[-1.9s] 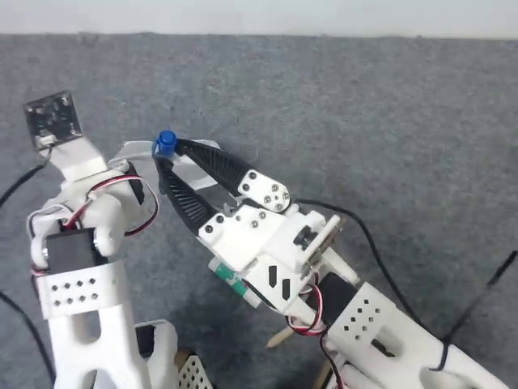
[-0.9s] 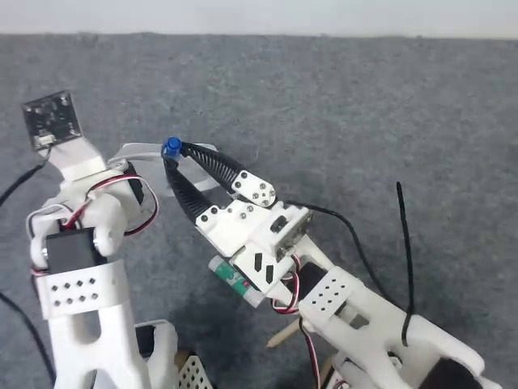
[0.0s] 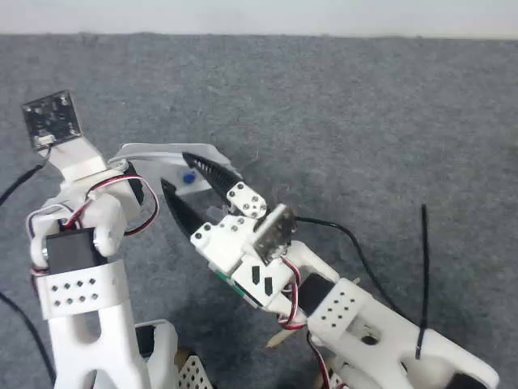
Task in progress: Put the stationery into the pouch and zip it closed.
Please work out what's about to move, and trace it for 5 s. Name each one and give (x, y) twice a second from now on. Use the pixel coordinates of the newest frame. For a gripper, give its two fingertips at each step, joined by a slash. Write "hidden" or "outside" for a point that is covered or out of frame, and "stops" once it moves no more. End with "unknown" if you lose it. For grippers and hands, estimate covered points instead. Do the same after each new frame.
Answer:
translucent mesh zipper pouch: (168, 169) (163, 168) (147, 168) (124, 171) (104, 174) stops
blue capped pen: (185, 177) (183, 172) (167, 171) (143, 172) (124, 174) stops
lilac square highlighter: (240, 226) (240, 226) (240, 226) (240, 226) (240, 226) (240, 226) hidden hidden (250, 224) (254, 227) (256, 228)
left gripper: (118, 169)/(123, 172) (111, 169)/(116, 173) (95, 172)/(100, 175) (74, 177)/(79, 181) (55, 183)/(60, 186) stops
right gripper: (161, 179)/(182, 152) (169, 194)/(189, 169) (183, 189)/(205, 166) (212, 214)/(238, 191) (220, 235)/(248, 209) (224, 239)/(251, 213) (224, 236)/(248, 213) (234, 234)/(254, 216) (244, 233)/(260, 219) stops

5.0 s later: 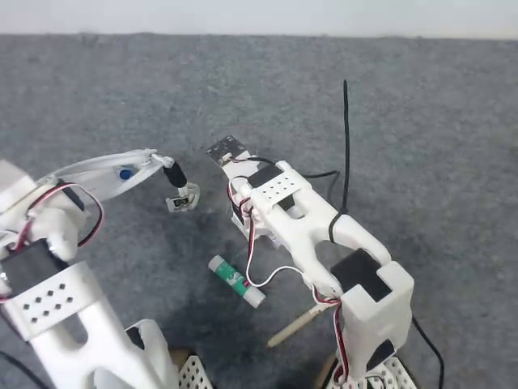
translucent mesh zipper pouch: (104, 174) (109, 173) (131, 169) (154, 165) (151, 159) (151, 165) (156, 167) (160, 169) (163, 170) stops
blue capped pen: (124, 174) (128, 174) (153, 171) (177, 169) (172, 161) (178, 168) (182, 170) (187, 171) (189, 173) hidden (189, 173)
lilac square highlighter: (256, 228) (256, 228) (251, 230) (245, 237) hidden (248, 230) (241, 204) (234, 178) (218, 161) (191, 159) (173, 161)
left gripper: (55, 183)/(60, 186) (60, 181)/(65, 184) (83, 173)/(88, 177) (104, 165)/(108, 169) (100, 164)/(105, 167) (100, 164)/(105, 167) (105, 166)/(110, 169) (110, 168)/(115, 171) (113, 169)/(118, 173) stops
right gripper: (247, 232)/(259, 220) (246, 229)/(258, 218) (242, 234)/(256, 221) (237, 242)/(251, 229) (237, 241)/(250, 228) (238, 233)/(253, 220) (229, 206)/(247, 193) (219, 179)/(241, 167) (202, 159)/(226, 148) (175, 154)/(200, 143) (160, 159)/(183, 149)

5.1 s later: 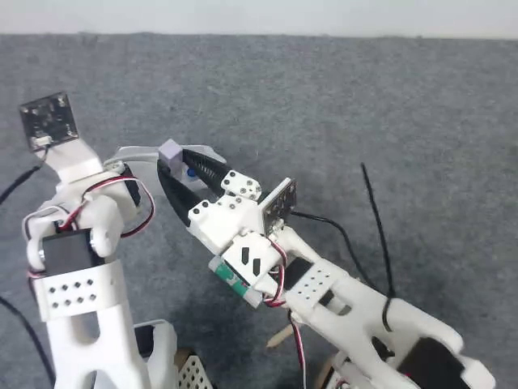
translucent mesh zipper pouch: (167, 170) (167, 170) (167, 171) (168, 171) (168, 170) (168, 171) (166, 172) (158, 173) (125, 174) (90, 175) (85, 175)
blue capped pen: (189, 173) (189, 174) (190, 177) (189, 177) hidden hidden hidden hidden hidden (115, 174) (113, 174)
lilac square highlighter: (172, 161) (176, 162) (183, 169) (181, 176) (183, 178) (183, 178) (183, 178) hidden hidden (102, 176) (99, 176)
left gripper: (115, 169)/(120, 173) (115, 169)/(120, 173) (116, 169)/(121, 173) (116, 169)/(121, 173) (117, 170)/(121, 173) (117, 172)/(121, 175) (114, 172)/(119, 176) (105, 174)/(110, 177) (75, 180)/(79, 183) (43, 186)/(47, 189) (38, 187)/(43, 190)
right gripper: (159, 160)/(181, 150) (161, 160)/(185, 146) (162, 168)/(182, 150) (159, 175)/(175, 157) (156, 178)/(174, 156) (155, 184)/(171, 162) (158, 189)/(174, 167) (167, 201)/(182, 180) (188, 223)/(203, 203) (210, 246)/(225, 227) (213, 265)/(231, 244)

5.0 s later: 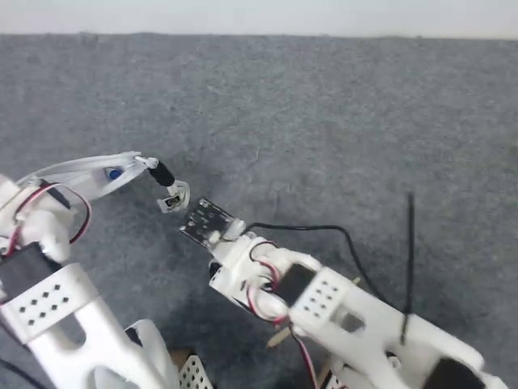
translucent mesh zipper pouch: (85, 175) (85, 175) (85, 175) (85, 175) (97, 172) (139, 167) (172, 167) (181, 168) stops
blue capped pen: (113, 174) (113, 174) (113, 174) (113, 174) (122, 172) (164, 169) (198, 172) (205, 175) (207, 176) hidden hidden
lilac square highlighter: (99, 176) (99, 176) (99, 176) (99, 176) (107, 174) (149, 171) (184, 173) (191, 175) (193, 176) (193, 176) hidden
green and white glue stick: hidden hidden (237, 284) (245, 284) (243, 275) (242, 258) (243, 240) (245, 233) (240, 221) (221, 202) (210, 182)
left gripper: (38, 187)/(43, 190) (38, 187)/(43, 190) (38, 187)/(43, 190) (38, 187)/(43, 190) (49, 182)/(54, 185) (90, 170)/(95, 173) (121, 166)/(126, 169) (129, 165)/(134, 168) stops
right gripper: (213, 267)/(231, 246) (219, 284)/(237, 264) (224, 283)/(238, 270) (231, 280)/(245, 269) (229, 269)/(244, 258) (226, 253)/(244, 241) (223, 236)/(245, 223) (225, 227)/(247, 214) (222, 215)/(244, 201) (204, 196)/(228, 182) (193, 177)/(220, 160)

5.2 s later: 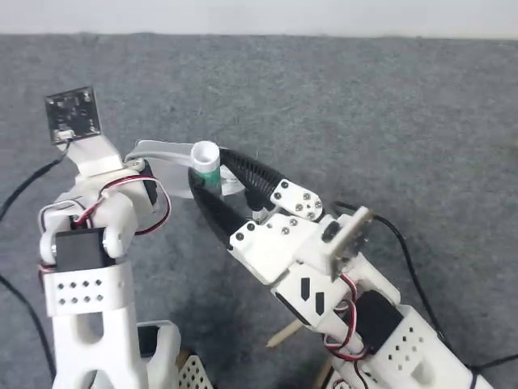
translucent mesh zipper pouch: (185, 169) (185, 169) (185, 169) (185, 169) (185, 172) (185, 170) (183, 170) (177, 171) stops
blue capped pen: hidden hidden hidden (208, 176) (206, 186) (207, 179) (206, 178) (202, 178) hidden hidden hidden
green and white glue stick: (208, 174) (204, 167) (189, 147) (183, 152) (189, 176) (191, 177) (193, 178) (189, 179) hidden hidden hidden
right gripper: (190, 169)/(219, 151) (188, 158)/(220, 143) (176, 137)/(204, 124) (169, 145)/(195, 133) (174, 174)/(197, 159) (176, 177)/(197, 155) (180, 183)/(206, 155) (180, 185)/(205, 157) (189, 196)/(214, 170) (206, 199)/(233, 176) (239, 213)/(270, 196)

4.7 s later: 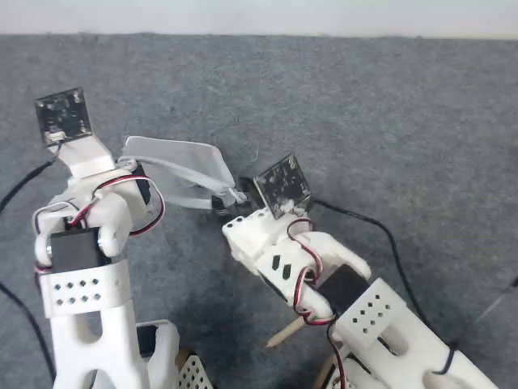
beige pen: (313, 313) (313, 313) (313, 313) (313, 313) (313, 313) (314, 313) (317, 318) (312, 293) (307, 285) (301, 263) (276, 244)
right gripper: (214, 198)/(241, 177) (257, 223)/(289, 208) (289, 247)/(324, 235) (304, 268)/(338, 259) (319, 289)/(352, 282) (327, 290)/(343, 291) (325, 280)/(338, 282) (318, 254)/(332, 257) (314, 245)/(328, 248) (308, 225)/(324, 225) (284, 210)/(303, 206)

